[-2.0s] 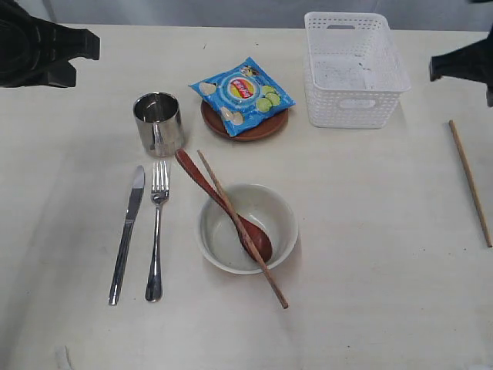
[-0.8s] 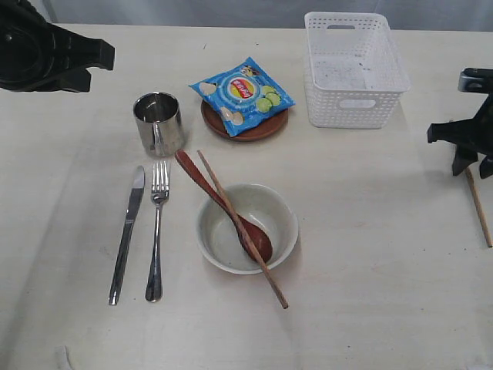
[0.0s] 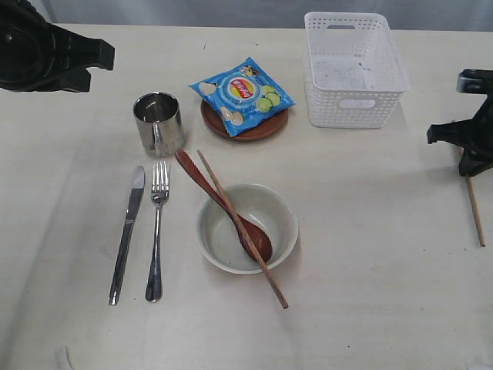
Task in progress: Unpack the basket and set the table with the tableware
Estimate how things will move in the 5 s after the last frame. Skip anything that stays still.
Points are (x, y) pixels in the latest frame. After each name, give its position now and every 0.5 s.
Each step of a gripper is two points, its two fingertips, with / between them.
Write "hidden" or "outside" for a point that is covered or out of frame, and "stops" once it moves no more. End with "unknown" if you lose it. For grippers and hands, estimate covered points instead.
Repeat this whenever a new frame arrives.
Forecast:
wooden chopstick: (468, 183) (404, 147) (291, 146) (271, 198) (266, 210) (260, 217) (256, 218) stops
robot's right gripper: (465, 173)/(469, 174) (398, 107)/(402, 107) (275, 135)/(279, 133) (255, 184)/(259, 182) (253, 199)/(257, 198) (248, 203)/(251, 201) (243, 202)/(247, 200) (242, 200)/(246, 199) (242, 199)/(246, 198) (232, 203)/(255, 195) (224, 212)/(262, 199)

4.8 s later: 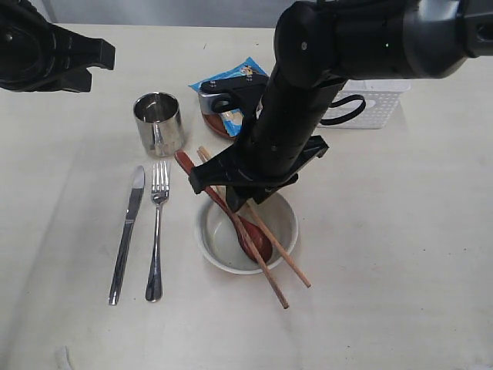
wooden chopstick: (243, 229) (247, 226) (252, 223) stops
robot's left gripper: (90, 84)/(90, 84) (90, 84)/(90, 84) (90, 84)/(90, 84) (90, 84)/(90, 84) (59, 45)/(59, 45) outside outside outside outside outside outside
robot's right gripper: (230, 207)/(255, 199) (224, 216)/(260, 203) (232, 224)/(266, 203) (228, 192)/(264, 171) (357, 63)/(358, 63) outside outside outside outside outside outside

